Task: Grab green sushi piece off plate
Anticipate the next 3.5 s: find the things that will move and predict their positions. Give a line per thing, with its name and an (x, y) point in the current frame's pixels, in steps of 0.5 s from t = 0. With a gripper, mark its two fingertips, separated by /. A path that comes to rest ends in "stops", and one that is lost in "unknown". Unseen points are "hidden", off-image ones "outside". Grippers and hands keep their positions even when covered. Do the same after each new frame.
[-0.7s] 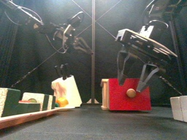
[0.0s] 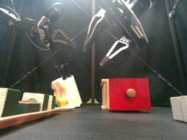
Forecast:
left gripper: (75, 46)/(74, 48) (71, 45)/(69, 48) (66, 45)/(65, 47) stops
right gripper: (85, 51)/(101, 65) (66, 71)/(83, 81) (48, 91)/(66, 96) (39, 96)/(59, 101) (38, 100)/(58, 104) (38, 100)/(57, 104) (41, 101)/(55, 104) (44, 101)/(53, 103)

